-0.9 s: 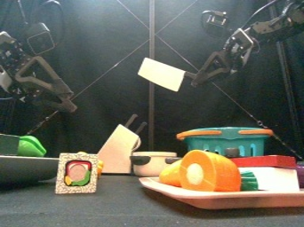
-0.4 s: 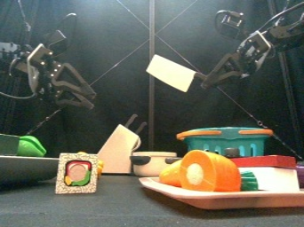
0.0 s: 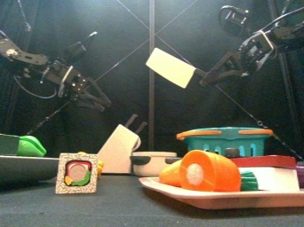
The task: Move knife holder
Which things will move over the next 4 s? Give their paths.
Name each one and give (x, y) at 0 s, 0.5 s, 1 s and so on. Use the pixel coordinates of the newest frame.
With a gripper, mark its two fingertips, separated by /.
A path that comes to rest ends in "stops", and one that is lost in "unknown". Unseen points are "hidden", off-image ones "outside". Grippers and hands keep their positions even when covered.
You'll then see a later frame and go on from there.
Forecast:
beige knife holder: (119, 151) (119, 151) (119, 151) (119, 151) (119, 151) (119, 151) (121, 150) (126, 150) (131, 149)
toy cleaver with cream blade: (175, 70) (177, 74) (179, 77) (178, 76) (179, 77) (179, 78) (179, 81) (180, 88) (181, 94)
white pot with dark handles: (154, 164) (154, 164) (154, 164) (154, 164) (154, 164) (154, 164) (157, 164) (162, 164) (166, 164)
left gripper: (110, 104)/(103, 110) (113, 119)/(107, 121) (120, 136)/(114, 136) (123, 136)/(116, 136) (119, 141)/(111, 142) (114, 146)/(106, 147) (111, 151)/(101, 152) (113, 152)/(101, 153) (117, 152)/(103, 153)
right gripper: (203, 86)/(200, 82) (207, 90)/(203, 86) (208, 93)/(205, 89) (208, 92)/(204, 88) (208, 93)/(204, 89) (208, 93)/(204, 90) (208, 96)/(205, 92) (208, 101)/(205, 97) (209, 106)/(206, 102)

